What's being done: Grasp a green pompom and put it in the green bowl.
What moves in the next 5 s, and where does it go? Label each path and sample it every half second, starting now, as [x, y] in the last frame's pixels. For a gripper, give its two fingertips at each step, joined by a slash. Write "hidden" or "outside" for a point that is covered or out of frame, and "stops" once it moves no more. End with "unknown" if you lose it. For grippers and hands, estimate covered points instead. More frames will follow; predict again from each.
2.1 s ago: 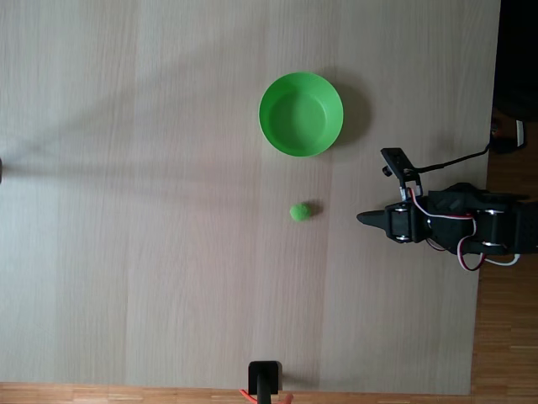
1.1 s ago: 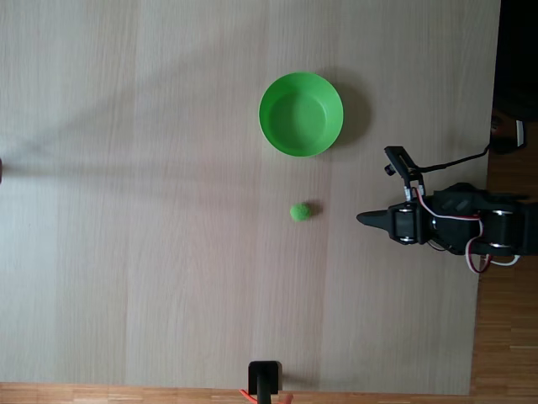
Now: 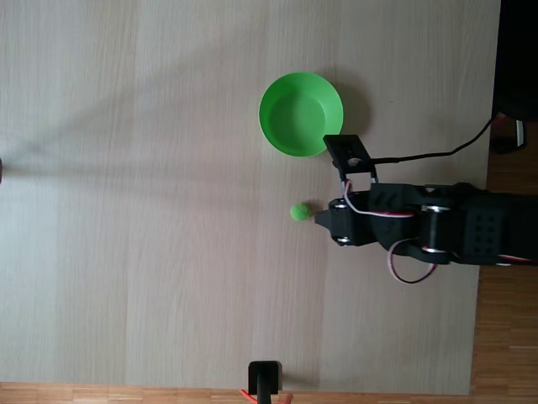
gripper: [318, 213]/[317, 213] [317, 211]/[288, 214] [312, 202]/[283, 204] [313, 202]/[284, 203] [313, 209]/[283, 212] [316, 209]/[287, 212] [317, 209]/[292, 211] [310, 208]/[304, 209] [301, 198]/[298, 198] [318, 120]/[315, 119] [316, 114]/[288, 105]

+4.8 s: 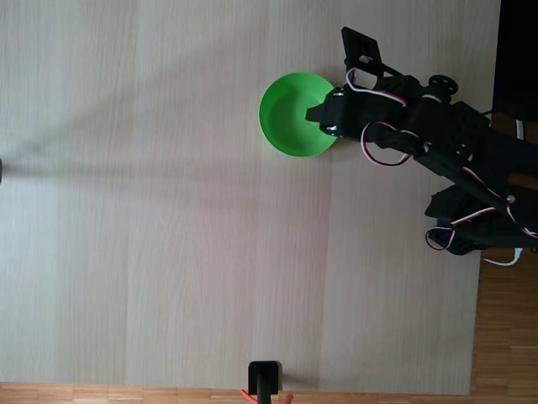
green pompom: hidden [293, 117] [304, 95] stops
gripper: [316, 114]/[307, 111] [318, 117]/[280, 106] [338, 192]/[309, 200] [357, 204]/[357, 204] stops

